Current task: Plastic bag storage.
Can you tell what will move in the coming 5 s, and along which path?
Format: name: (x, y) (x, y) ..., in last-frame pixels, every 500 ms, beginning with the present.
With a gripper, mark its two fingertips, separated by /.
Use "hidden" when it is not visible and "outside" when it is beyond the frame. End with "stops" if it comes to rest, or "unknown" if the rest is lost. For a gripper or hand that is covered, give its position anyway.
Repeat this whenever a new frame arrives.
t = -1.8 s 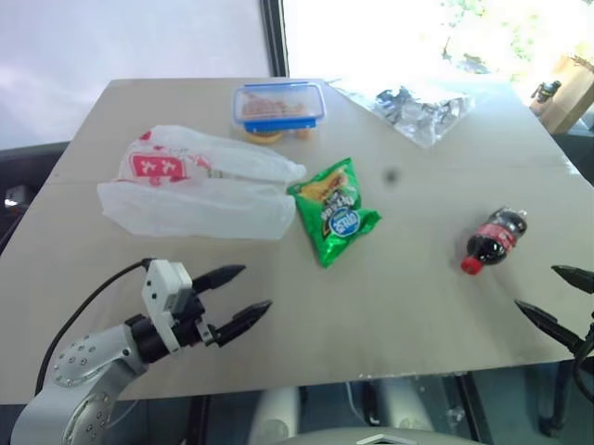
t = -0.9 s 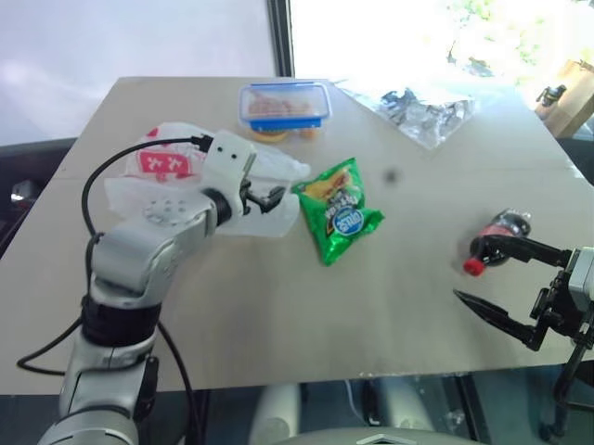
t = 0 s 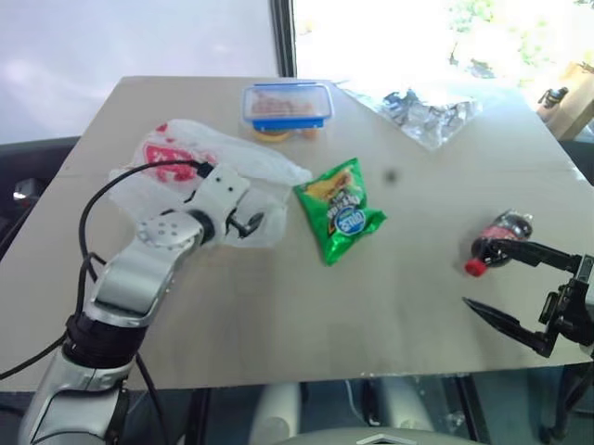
white plastic bag with red print: (206, 184) (206, 184) (202, 182) (200, 182) (196, 187) (192, 194) (187, 199) (183, 204) (187, 208) (200, 212) (206, 213)
green snack packet: (340, 210) (338, 210) (339, 210) (339, 210) (338, 210) (336, 209) (328, 204) (321, 199) (320, 198) (307, 217) (285, 223)
left gripper: (232, 195)/(263, 215) (252, 210)/(265, 229) (237, 196)/(247, 206) (221, 184)/(233, 188) (194, 195)/(213, 195) (180, 205)/(200, 206) (192, 215)/(209, 218) (204, 226)/(219, 230) (220, 232)/(232, 239) (244, 237)/(250, 249) (263, 239)/(260, 257)
right gripper: (490, 242)/(462, 298) (489, 234)/(459, 292) (474, 213)/(445, 274) (458, 203)/(432, 266) (441, 206)/(414, 264) (413, 208)/(388, 253) (388, 203)/(372, 232) (363, 199)/(357, 212) (354, 199)/(352, 205) (340, 213)/(340, 220) (317, 220)/(317, 227)

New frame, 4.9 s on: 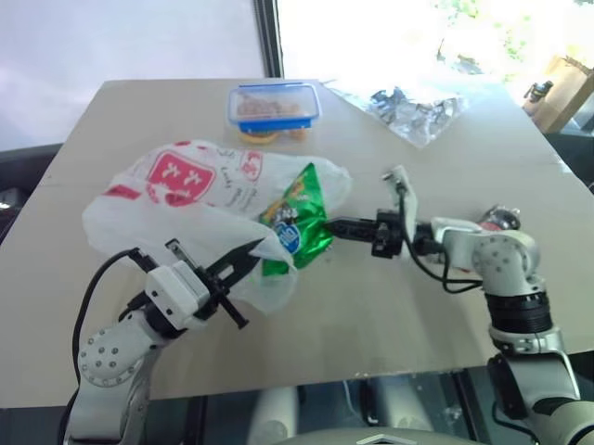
white plastic bag with red print: (207, 214) (202, 207) (190, 202) (208, 204) (239, 209) (271, 207) (302, 206) (302, 206) (302, 206) (296, 207) (287, 208)
green snack packet: (291, 225) (257, 212) (232, 201) (246, 201) (265, 201) (298, 211) (332, 221) (332, 220) (332, 219) (324, 219) (311, 222)
small cola bottle with red cap: (495, 239) (495, 239) (495, 239) (495, 239) (495, 239) (489, 235) (483, 232) (480, 229) (478, 226) (425, 223) (360, 230)
left gripper: (264, 238)/(261, 256) (263, 243)/(259, 263) (255, 243)/(251, 263) (287, 224)/(285, 243) (336, 205)/(335, 222) (318, 210)/(323, 225) (300, 215)/(311, 227) (298, 216)/(310, 227) (297, 217)/(309, 227) (284, 220)/(293, 235) (288, 230)/(291, 251)
right gripper: (324, 222)/(324, 229) (290, 212)/(288, 220) (264, 209)/(263, 214) (344, 177)/(330, 187) (453, 153)/(424, 163) (472, 181)/(443, 197) (492, 210)/(461, 232) (481, 202)/(457, 229) (470, 195)/(451, 225) (413, 199)/(398, 228) (310, 204)/(305, 233)

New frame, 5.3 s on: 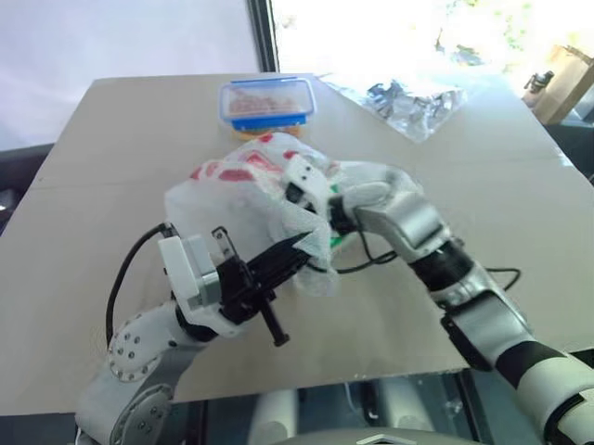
white plastic bag with red print: (278, 210) (289, 213) (293, 219) (292, 224) (308, 219) (342, 189) (345, 199) (344, 201) (342, 203) (342, 203) (347, 211)
green snack packet: (304, 222) (309, 225) (310, 225) (310, 227) (314, 222) (326, 213) (331, 218) (330, 216) (329, 215) (330, 213) (334, 214)
left gripper: (311, 232)/(312, 255) (312, 207)/(317, 232) (307, 221)/(307, 243) (259, 251)/(266, 269) (209, 152)/(233, 172) (253, 68)/(285, 65) (367, 197)/(368, 235) (388, 220)/(381, 253) (408, 243)/(394, 271) (396, 243)/(389, 260) (337, 248)/(334, 267)
right gripper: (262, 190)/(258, 215) (343, 172)/(325, 209) (402, 173)/(383, 194) (411, 178)/(403, 185) (416, 136)/(414, 141) (461, 41)/(458, 48) (455, 100)/(451, 105) (452, 112)/(448, 117) (449, 125)/(446, 129) (451, 136)/(448, 141) (459, 153)/(457, 158)

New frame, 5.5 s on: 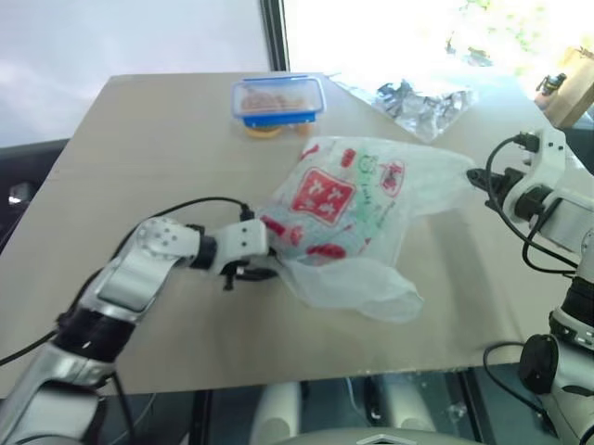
white plastic bag with red print: (353, 219) (350, 209) (341, 204) (338, 202) (338, 200) (334, 193) (340, 85) (376, 72) (367, 151) (355, 197) (351, 205)
green snack packet: (339, 215) (356, 202) (364, 196) (368, 194) (368, 193) (371, 191) (350, 121) (376, 116) (366, 174) (349, 195) (346, 202)
left gripper: (278, 252)/(278, 273) (281, 239)/(286, 262) (276, 254)/(281, 283) (337, 269)/(346, 303) (368, 276)/(359, 316) (366, 263)/(371, 271) (204, 0)/(215, 0) outside (263, 74)/(273, 79) (266, 177)/(288, 186) (212, 208)/(249, 222)
right gripper: (468, 170)/(466, 174) (448, 173)/(446, 178) (424, 177)/(422, 181) (407, 174)/(406, 179) (416, 171)/(414, 175) (425, 163)/(423, 168) (492, 0)/(488, 0) outside (464, 113)/(458, 120) (436, 228)/(415, 245) (497, 238)/(457, 272)

